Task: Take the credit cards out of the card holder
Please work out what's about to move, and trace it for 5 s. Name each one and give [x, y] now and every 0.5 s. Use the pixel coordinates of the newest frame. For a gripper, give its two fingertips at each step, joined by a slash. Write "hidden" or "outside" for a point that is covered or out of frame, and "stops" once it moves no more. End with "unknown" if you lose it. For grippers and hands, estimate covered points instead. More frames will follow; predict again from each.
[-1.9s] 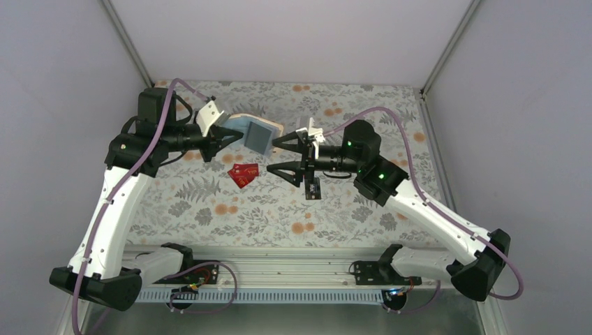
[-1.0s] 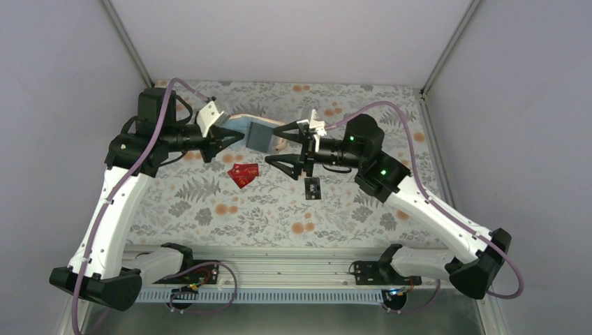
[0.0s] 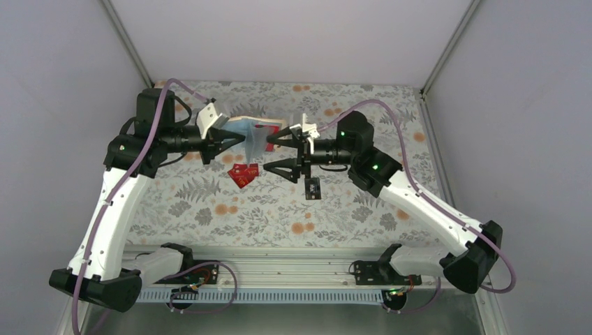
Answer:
card holder with blue sleeves: [253, 136] [252, 135] [250, 131] [248, 133] [243, 136] [244, 143] [246, 149] [247, 149] [265, 151] [258, 151] [259, 149]
black credit card: [257, 143] [253, 144] [255, 139] [246, 142] [240, 142] [239, 149] [235, 155] [238, 156] [259, 155] stops
red credit card: [268, 138] [266, 136] [265, 125] [261, 134] hidden hidden hidden hidden hidden hidden hidden
robot's left gripper: [244, 136]/[244, 136] [244, 136]/[244, 137] [241, 134]/[241, 135] [240, 133]/[241, 134] [245, 138]/[245, 139] [247, 150]/[247, 151] [248, 153]/[248, 153] [248, 153]/[248, 153] [248, 143]/[247, 166] [249, 146]/[244, 180] [249, 154]/[249, 155]
robot's right gripper: [264, 166]/[267, 140] [257, 140]/[263, 127] [258, 129]/[270, 122] [249, 144]/[260, 138] [242, 141]/[252, 134] [240, 153]/[250, 137] [243, 162]/[247, 147] [242, 154]/[243, 153] [265, 148]/[265, 147] [259, 145]/[259, 144] [257, 150]/[258, 150]

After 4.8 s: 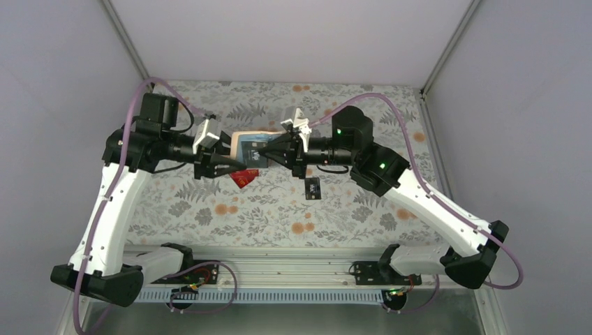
card holder with blue sleeves: [259, 149] [259, 148] [260, 147] [259, 147] [258, 148] [259, 147] [261, 145] [261, 141] [255, 133] [250, 124] [249, 122]
black credit card: [255, 155] [255, 154] [254, 154] [253, 154] [252, 154] [256, 153] [260, 151] [269, 153] [285, 160] [302, 167] [310, 179]
red credit card: hidden hidden hidden hidden hidden [278, 140] [281, 138] [281, 133] [273, 125] [265, 117] [264, 116]
robot's left gripper: [248, 153]/[246, 166] [249, 153]/[249, 155] [249, 155]/[249, 156] [249, 154]/[249, 155] [248, 155]/[248, 156] [249, 155]/[248, 161] [249, 158]/[248, 159] [249, 157]/[249, 158] [249, 151]/[249, 152] [238, 132]/[238, 133] [237, 131]/[237, 131]
robot's right gripper: [260, 149]/[260, 148] [266, 159]/[269, 147] [268, 158]/[270, 149] [264, 155]/[265, 151] [261, 158]/[261, 156] [266, 156]/[266, 156] [273, 154]/[273, 154] [276, 151]/[276, 150] [296, 142]/[296, 142] [314, 148]/[314, 148] [315, 192]/[315, 192]

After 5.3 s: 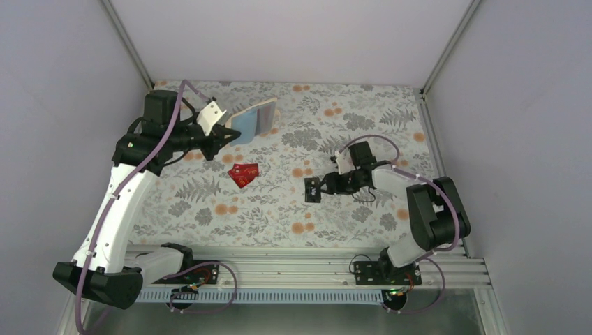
card holder with blue sleeves: [251, 122] [264, 138] [265, 149] [264, 154] [265, 154] [260, 151] [255, 148] [253, 148] [256, 148] [259, 144] [262, 139]
red credit card: [265, 118] [280, 137] [282, 149] [283, 153] [284, 150] [278, 151] [271, 152] [268, 152] [272, 152] [273, 147] [275, 141]
robot's left gripper: [239, 132]/[239, 133] [248, 150]/[248, 151] [248, 158]/[248, 159] [247, 163]/[247, 164] [247, 163]/[247, 164] [248, 149]/[248, 149] [246, 132]/[252, 160] [247, 138]/[250, 147] [250, 146]/[250, 146] [243, 129]/[252, 154] [231, 117]/[249, 141]
robot's right gripper: [318, 188]/[328, 189] [310, 166]/[320, 137] [294, 149]/[306, 125] [293, 149]/[304, 125] [278, 159]/[284, 134] [267, 151]/[268, 147] [256, 142]/[257, 141] [254, 145]/[254, 144] [272, 152]/[277, 139] [282, 140]/[283, 139] [295, 143]/[296, 142]

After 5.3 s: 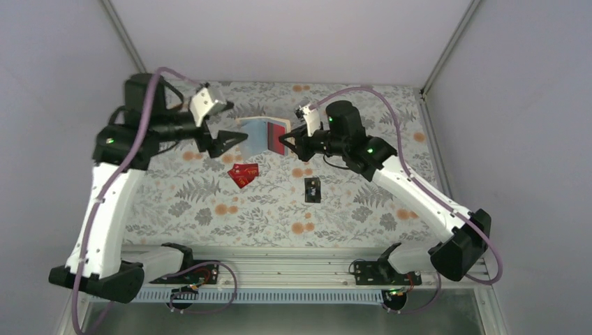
card holder with blue sleeves: [265, 136] [261, 135] [264, 131] [262, 126] [263, 125] [263, 124] [261, 125] [264, 124] [278, 122] [307, 118] [314, 117]
red credit card: [276, 138] [271, 138] [271, 136] [268, 131] [269, 129] [267, 128] [264, 128] [263, 127] [265, 127] hidden hidden
robot's left gripper: [233, 106]/[246, 135] [255, 130]/[257, 141] [258, 133]/[260, 140] [259, 129]/[259, 133] [258, 127]/[258, 127] [256, 131]/[256, 131] [252, 127]/[252, 127] [250, 125]/[250, 125] [259, 132]/[259, 132] [230, 126]/[230, 126] [233, 155]/[236, 159]
robot's right gripper: [281, 137]/[282, 136] [276, 138]/[277, 137] [276, 137]/[276, 136] [272, 132]/[273, 130] [273, 127]/[273, 126] [276, 132]/[277, 129] [278, 131]/[279, 130] [285, 130]/[285, 128] [285, 132]/[285, 131] [326, 116]/[327, 116] [328, 124]/[329, 123]

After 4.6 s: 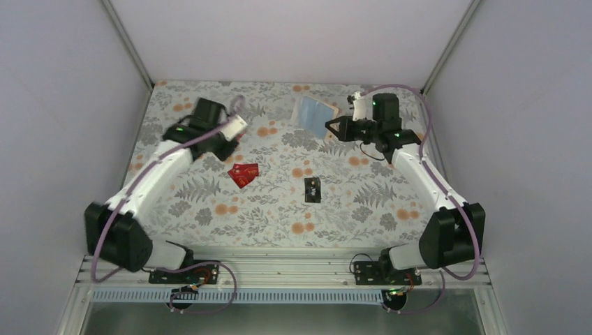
card holder with blue sleeves: [314, 117] [314, 117] [288, 131] [280, 140] [276, 140] [278, 143] [278, 142] [277, 141] [277, 140] stops
robot's left gripper: [232, 141]/[232, 141] [239, 155]/[247, 173] [252, 111]/[263, 139] [266, 136]/[266, 141] [263, 142]/[263, 143] [267, 145]/[266, 145] [264, 140]/[264, 140] [264, 141]/[264, 141] [264, 141]/[264, 141] [263, 138]/[263, 138] [264, 135]/[264, 136]
robot's right gripper: [327, 124]/[328, 124] [327, 124]/[328, 124] [307, 138]/[308, 138] [300, 146]/[300, 145] [305, 141]/[311, 129] [286, 144]/[293, 126] [289, 153]/[296, 130] [310, 145]/[319, 125] [300, 143]/[309, 126] [285, 147]/[292, 128] [292, 145]/[302, 125]

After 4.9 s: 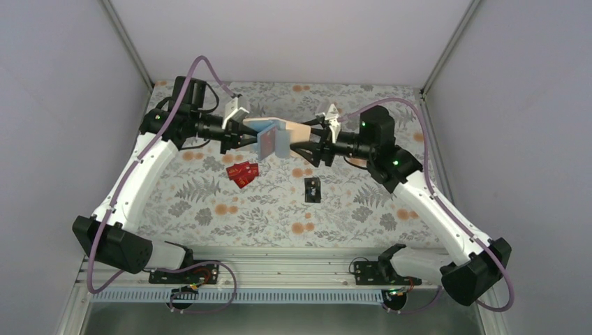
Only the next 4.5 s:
card holder with blue sleeves: [278, 137] [276, 129] [277, 130] [277, 136] [277, 137] [278, 136] [279, 130] [281, 120] [288, 110] [298, 116]
red credit card: [267, 143] hidden hidden hidden [286, 142] [285, 141] [286, 134] [291, 123] [295, 114] [284, 124]
robot's left gripper: [265, 136]/[265, 137] [263, 130]/[263, 131] [263, 131]/[264, 132] [263, 137]/[263, 138] [264, 138]/[264, 139] [265, 138]/[265, 139] [265, 138]/[265, 139] [265, 139]/[265, 139] [255, 116]/[266, 137] [264, 125]/[268, 135]
robot's right gripper: [291, 145]/[301, 126] [281, 141]/[295, 121] [285, 147]/[295, 128] [306, 137]/[313, 125] [301, 143]/[309, 128] [293, 144]/[301, 128] [298, 144]/[309, 126] [297, 150]/[303, 136] [304, 114]/[305, 113] [301, 130]/[302, 130]

